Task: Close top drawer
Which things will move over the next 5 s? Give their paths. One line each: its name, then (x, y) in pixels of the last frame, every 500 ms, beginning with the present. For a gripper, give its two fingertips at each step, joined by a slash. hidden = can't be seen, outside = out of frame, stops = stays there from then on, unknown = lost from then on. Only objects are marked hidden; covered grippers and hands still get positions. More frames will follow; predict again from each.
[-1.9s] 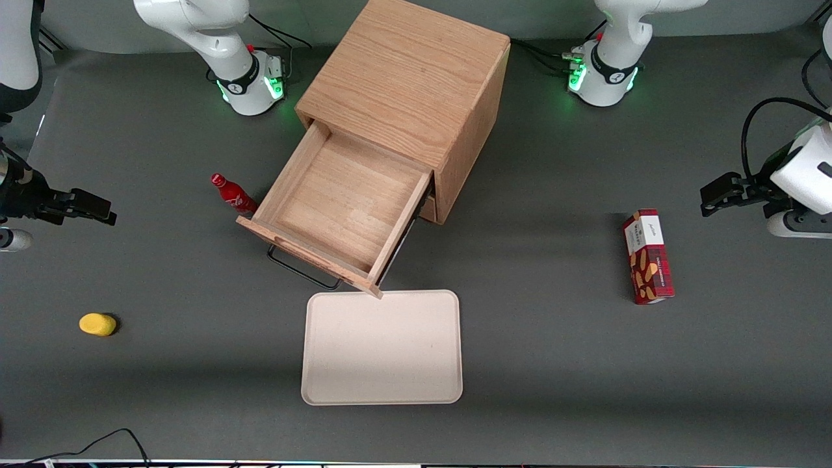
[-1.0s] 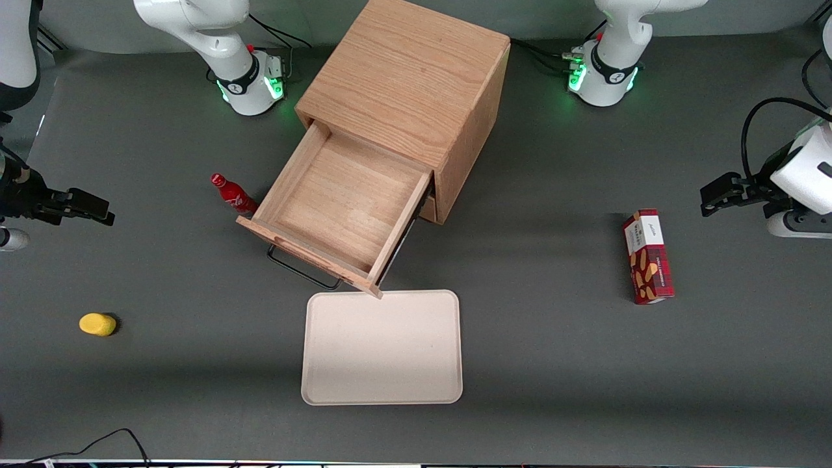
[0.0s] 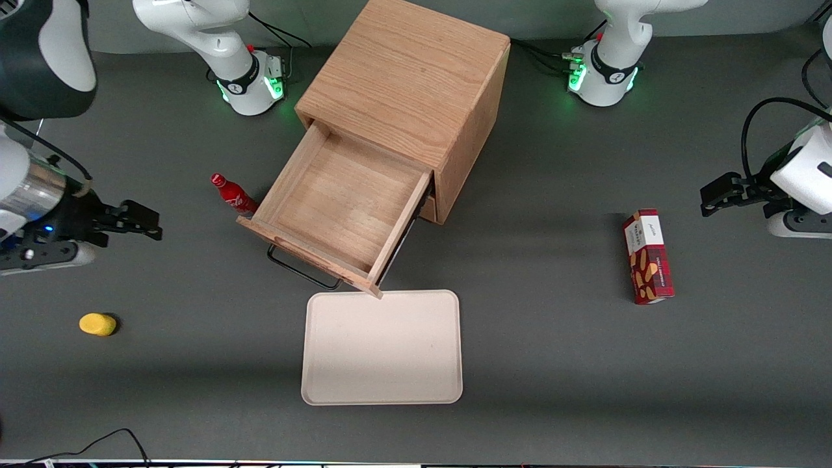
gripper: (110, 243)/(159, 236) (172, 261)/(220, 248) (218, 268)/(267, 249) (218, 291)/(261, 263) (229, 303)/(268, 270) (247, 302)/(280, 269) (271, 297)/(299, 264) (273, 300)/(301, 267) (272, 300)/(300, 267) (279, 299)/(306, 267) (281, 297)/(306, 266)

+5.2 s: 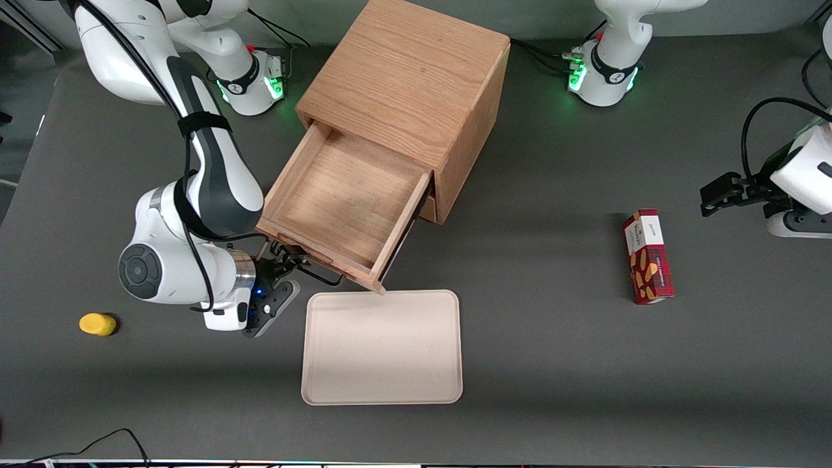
wooden top drawer: (345, 205) (351, 200) (358, 193) (365, 184) (373, 174) (381, 165) (382, 162) (383, 159) (387, 150) (392, 138) (397, 128)
gripper: (281, 295)/(307, 264) (288, 287)/(315, 258) (294, 277)/(321, 248) (301, 266)/(329, 238) (311, 252)/(339, 225) (319, 238)/(349, 213) (319, 234)/(349, 210) (318, 232)/(349, 208) (324, 221)/(355, 198) (329, 206)/(361, 185) (334, 196)/(367, 176)

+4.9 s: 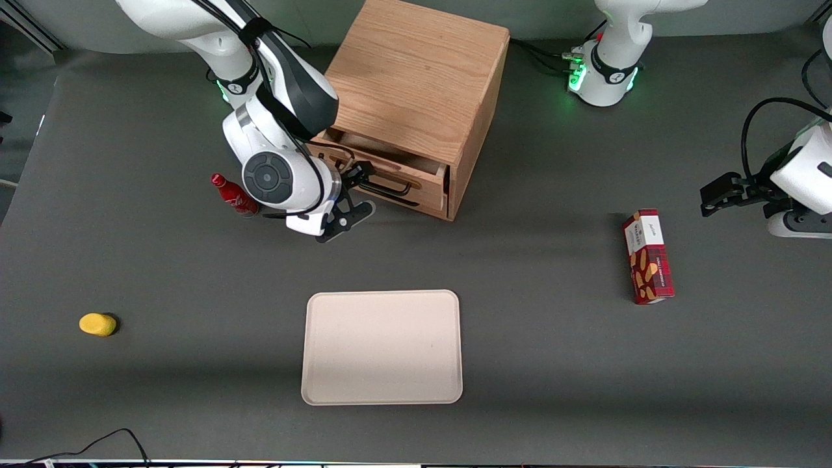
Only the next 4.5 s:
gripper: (334, 198)/(366, 177) (337, 195)/(369, 172) (344, 197)/(372, 169) (347, 198)/(373, 169) (348, 198)/(374, 169) (348, 197)/(374, 167) (351, 195)/(376, 163) (330, 184)/(359, 150) (255, 207)/(295, 177) (144, 227)/(196, 214)

